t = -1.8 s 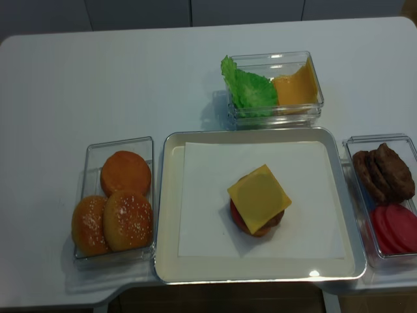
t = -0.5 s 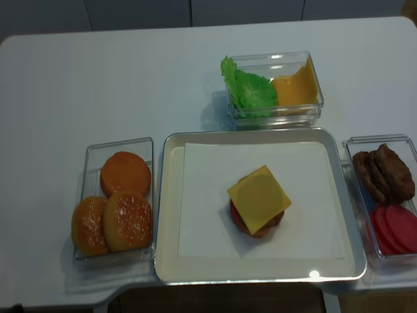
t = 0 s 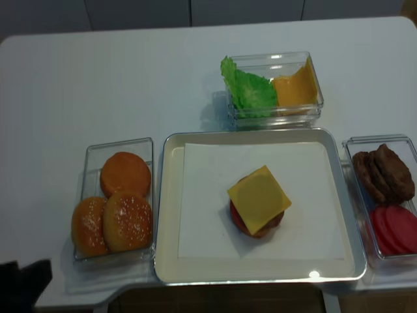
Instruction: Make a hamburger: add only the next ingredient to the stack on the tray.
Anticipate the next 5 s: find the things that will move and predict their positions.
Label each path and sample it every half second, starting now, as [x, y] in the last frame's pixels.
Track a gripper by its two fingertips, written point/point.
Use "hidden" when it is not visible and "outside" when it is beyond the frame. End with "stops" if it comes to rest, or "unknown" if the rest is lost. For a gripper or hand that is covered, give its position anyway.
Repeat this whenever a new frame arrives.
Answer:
sesame top bun: [93, 226] [93, 226] [93, 226] [93, 226] [93, 226] [93, 226] [94, 225] [95, 225] [93, 220] [90, 210] [92, 179]
black gripper: [49, 266]/[47, 276] [81, 201]/[76, 209] [80, 200]/[76, 209] [86, 207]/[79, 216] [91, 213]/[82, 221] [90, 215]/[82, 223] [91, 216]/[84, 222] [92, 215]/[85, 220] [90, 208]/[84, 212] [87, 196]/[80, 200] [87, 166]/[81, 171]

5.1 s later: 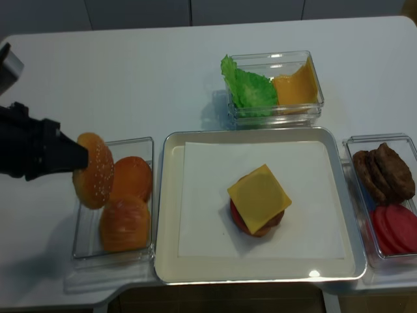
sesame top bun: [93, 171] [119, 153] [164, 156] [228, 169] [260, 173] [266, 173] [270, 186] stops
black gripper: [87, 157]/[81, 162] [110, 139]/[104, 145] [156, 143]/[150, 149] [221, 155]/[214, 161] [253, 159]/[246, 165] [259, 158]/[253, 164] [263, 170]/[257, 176] [263, 170]/[257, 176] [263, 170]/[256, 176] stops

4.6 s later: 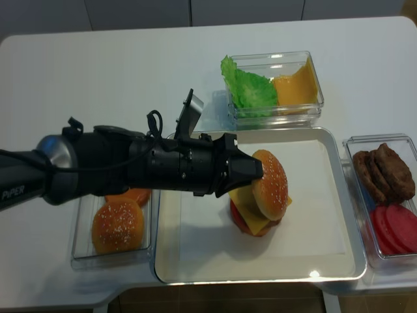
sesame top bun: [270, 185] [267, 184] [264, 184] [261, 185] [260, 188] [259, 191] [258, 194] stops
black gripper: [262, 169]/[255, 175] [260, 167]/[252, 175] [257, 165]/[249, 174] [255, 166]/[246, 175] [252, 175]/[243, 185] [251, 181]/[240, 191] [249, 183]/[237, 195] [246, 185]/[233, 197] [217, 163]/[204, 172] [167, 155]/[156, 163] [93, 166]/[83, 173]

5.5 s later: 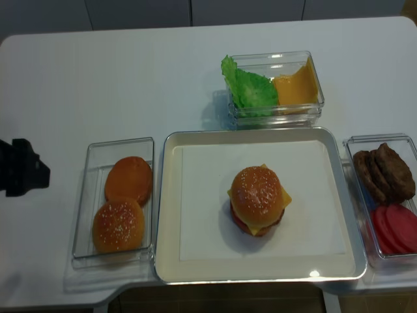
black gripper: [49, 176]/[42, 184] [46, 241]/[40, 252] outside outside outside outside outside outside outside outside outside

